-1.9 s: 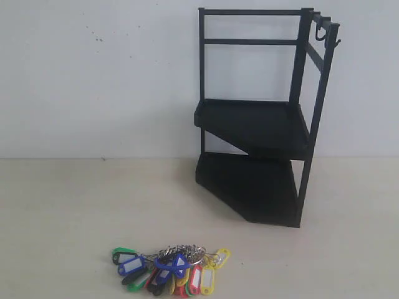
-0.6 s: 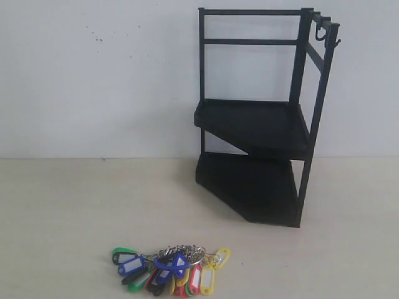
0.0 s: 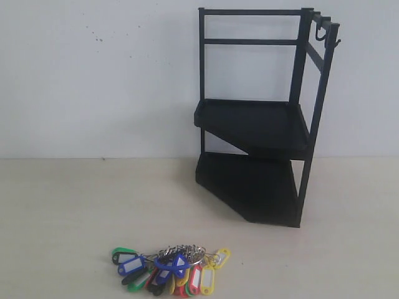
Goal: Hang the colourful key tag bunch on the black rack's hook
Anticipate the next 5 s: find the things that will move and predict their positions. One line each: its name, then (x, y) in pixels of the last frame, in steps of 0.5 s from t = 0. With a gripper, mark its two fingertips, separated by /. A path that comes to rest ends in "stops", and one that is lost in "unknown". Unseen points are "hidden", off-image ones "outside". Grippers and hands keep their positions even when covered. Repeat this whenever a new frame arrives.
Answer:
colourful key tag bunch: (171, 270) (171, 270) (171, 270) (171, 270) (171, 270) (172, 269) (174, 265) (174, 265) (174, 265) (177, 253) (168, 199)
robot's right gripper: outside outside (280, 167)/(280, 167) (176, 238)/(189, 216) (167, 268)/(179, 238) (157, 283)/(168, 253) (166, 269)/(167, 265) (158, 278)/(169, 252) (166, 277)/(169, 269) (163, 233)/(164, 230) (153, 150)/(155, 149)

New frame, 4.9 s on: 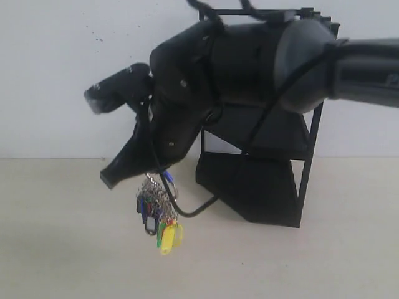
colourful key tag bunch: (160, 211) (202, 153) (226, 145) (247, 146) (270, 151) (281, 156) (330, 174) (386, 146) (384, 102) (373, 85) (347, 83)
robot's right gripper: (149, 169)/(152, 168) (201, 98)/(204, 98) (259, 98)/(262, 98) (262, 83)/(265, 83) (266, 96)/(269, 95) (280, 81)/(283, 81) (305, 97)/(308, 96) outside outside (397, 28)/outside (360, 26)/(362, 25)

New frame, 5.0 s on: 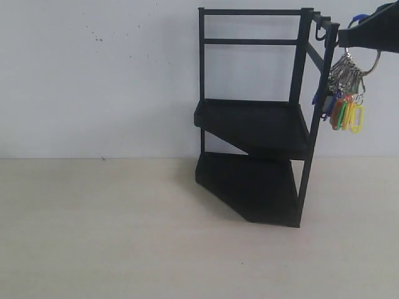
colourful key tag bunch: (347, 83) (347, 83) (333, 82) (331, 82) (327, 93) (323, 108) (319, 104) stops
robot's right gripper: (360, 26)/(362, 25) (355, 33)/(357, 32) (343, 29)/(345, 28) (338, 29)/(340, 28) (330, 30)/(354, 26) outside outside outside stops

